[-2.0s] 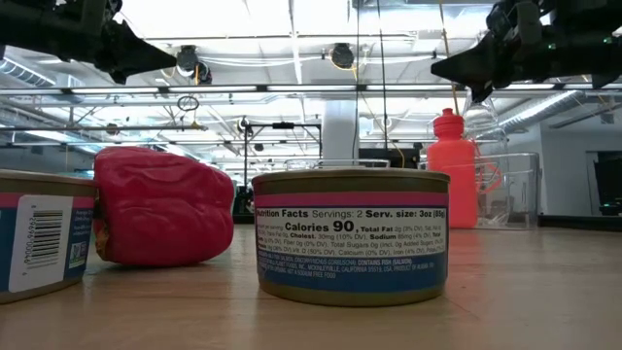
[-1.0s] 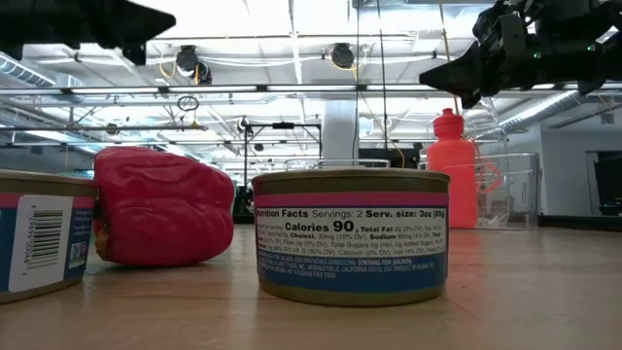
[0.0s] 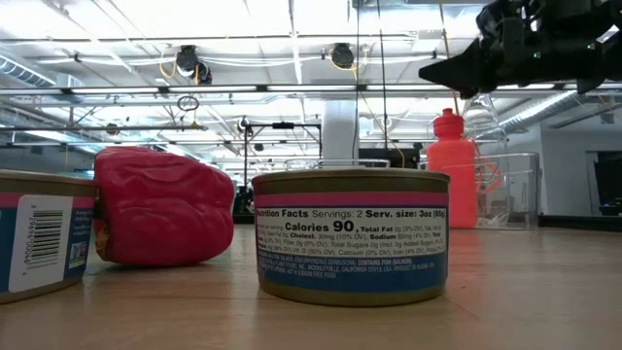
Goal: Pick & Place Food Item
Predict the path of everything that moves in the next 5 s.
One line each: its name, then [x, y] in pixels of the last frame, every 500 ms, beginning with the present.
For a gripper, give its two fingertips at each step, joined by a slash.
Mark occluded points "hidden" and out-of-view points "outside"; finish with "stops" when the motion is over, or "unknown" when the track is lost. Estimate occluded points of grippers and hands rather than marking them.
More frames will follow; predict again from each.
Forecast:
green water bottle: hidden hidden hidden hidden hidden hidden hidden hidden hidden [27, 21] [208, 10]
robot's right gripper: [418, 73]/[418, 73] [418, 77]/[418, 77] [418, 77]/[418, 77] [418, 77]/[418, 77] [418, 76]/[418, 76] [418, 76]/[418, 76] [418, 76]/[418, 76] [419, 80]/[419, 80] [420, 82]/[420, 82] [425, 53]/[425, 53] [451, 11]/[450, 11]

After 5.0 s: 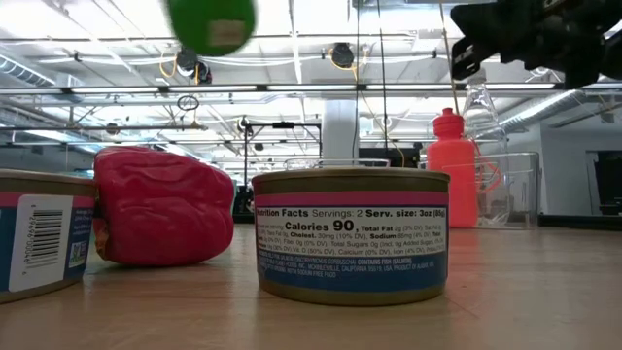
green water bottle: [208, 10] [307, 43] [390, 33] [410, 36] [381, 60] [377, 78] [381, 74] [382, 67] [384, 60] [447, 59] [499, 58]
robot's left gripper: outside outside outside outside outside [348, 10]/[348, 8] [351, 1]/outside outside outside outside outside
robot's right gripper: [451, 11]/[450, 11] outside outside outside outside [372, 5]/[370, 28] [347, 24]/[353, 40] [342, 30]/[343, 41] [356, 14]/[356, 25] outside [476, 11]/[473, 22]

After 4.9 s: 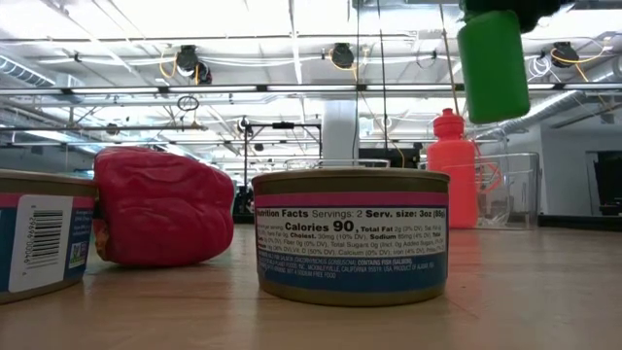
green water bottle: [493, 58] [505, 89] [504, 125] [502, 134] [506, 118] [504, 139] [496, 162] [492, 168] stops
robot's left gripper: outside outside outside outside outside outside outside outside outside [230, 14]/[229, 13] [228, 62]/[227, 62]
robot's right gripper: [465, 7]/[464, 19] [480, 48]/[484, 54] [480, 88]/[488, 91] [482, 107]/[492, 110] [480, 74]/[479, 73] [482, 92]/[479, 98] [467, 122]/[467, 127] [463, 125]/[466, 133] [460, 85]/[464, 97] [421, 8]/[418, 28] [353, 57]/[349, 66]

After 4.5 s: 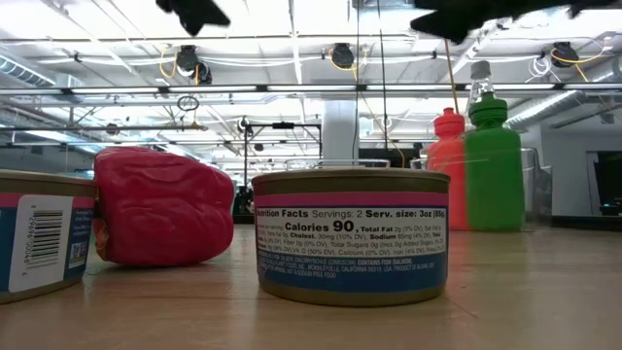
red bell pepper: [162, 206] [162, 206] [162, 206] [162, 206] [162, 206] [162, 206] [162, 206] [162, 206] [162, 206] [162, 206] [180, 207]
robot's left gripper: [231, 23]/[230, 21] [225, 66]/[225, 65] [218, 98]/[218, 97] [215, 109]/[215, 108] [218, 109]/[218, 108] [219, 107]/[219, 106] [220, 106]/[220, 105] [203, 99]/[203, 99] [170, 32]/[170, 32] [44, 3]/[43, 2] [73, 164]/[72, 164]
robot's right gripper: [414, 9]/[409, 29] [352, 59]/[348, 68] [343, 86]/[343, 86] [318, 101]/[318, 101] [319, 107]/[319, 107] [321, 104]/[321, 105] [321, 103]/[321, 103] [306, 105]/[306, 105] [364, 100]/[364, 100] [365, 91]/[365, 91] [362, 83]/[362, 83]

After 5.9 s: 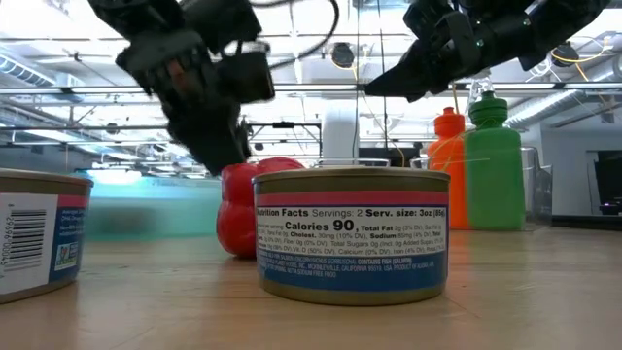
robot's left gripper: [250, 187]/[250, 187] [233, 110]/[233, 110] [297, 220]/[297, 220] [301, 153]/[301, 153] [243, 93]/[243, 93] [227, 99]/[227, 99] [227, 94]/[227, 94] [227, 92]/[226, 92] [227, 91]/[227, 91] stops
robot's right gripper: [365, 90]/[365, 90] [363, 87]/[363, 87] [365, 90]/[365, 90] [369, 100]/[369, 100] [375, 94]/[375, 94] [352, 96]/[347, 97] [335, 121]/[320, 121] [340, 168]/[321, 166] [349, 181]/[329, 180] [336, 192]/[312, 190] [345, 218]/[324, 217]

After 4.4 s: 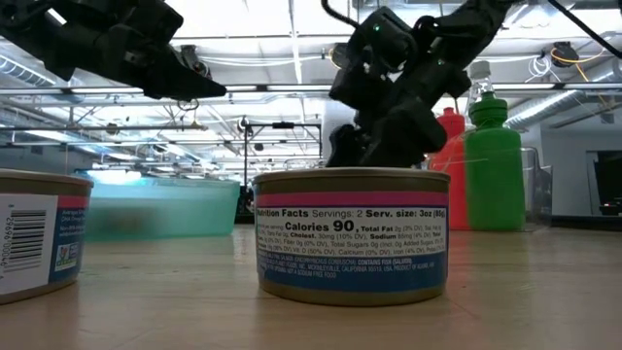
robot's left gripper: [226, 88]/[226, 88] [226, 87]/[226, 87] [227, 85]/[227, 84] [228, 76]/[228, 76] [228, 75]/[228, 75] [228, 75]/[228, 75] [227, 74]/[227, 74] [230, 66]/[230, 66] [235, 78]/[235, 78] [235, 85]/[235, 85] [235, 86]/[235, 86]
robot's right gripper: [347, 186]/[320, 186] [344, 219]/[322, 217] [326, 158]/[310, 164] [329, 114]/[338, 114] [327, 164]/[340, 163] [322, 151]/[336, 151] outside [396, 46]/[396, 46] [369, 107]/[369, 107] [353, 74]/[353, 74] [326, 88]/[326, 88]

